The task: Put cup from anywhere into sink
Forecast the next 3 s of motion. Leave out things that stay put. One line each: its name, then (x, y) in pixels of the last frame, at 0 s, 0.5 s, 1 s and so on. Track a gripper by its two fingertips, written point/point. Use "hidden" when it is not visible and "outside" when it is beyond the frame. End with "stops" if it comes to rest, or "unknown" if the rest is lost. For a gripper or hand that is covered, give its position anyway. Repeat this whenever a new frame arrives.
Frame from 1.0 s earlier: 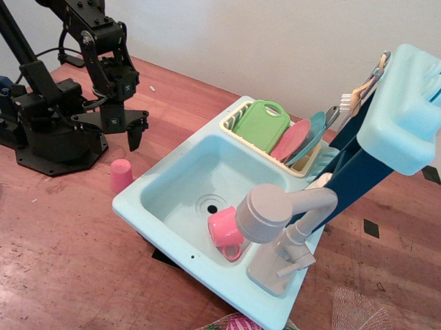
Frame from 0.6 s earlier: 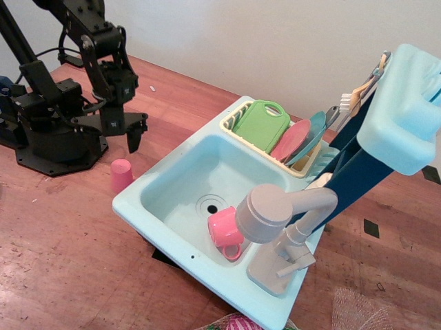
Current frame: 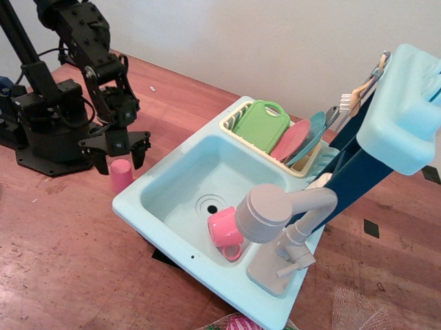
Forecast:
pink handleless cup: (122, 177) (122, 177) (123, 173) (138, 156) (201, 109) (246, 166) (225, 185)
black robot gripper: (105, 174)/(137, 168) (107, 183)/(138, 178) (108, 179)/(137, 173) (123, 162)/(154, 157) (185, 118)/(218, 115) (229, 170)/(262, 173) (208, 186)/(241, 190)

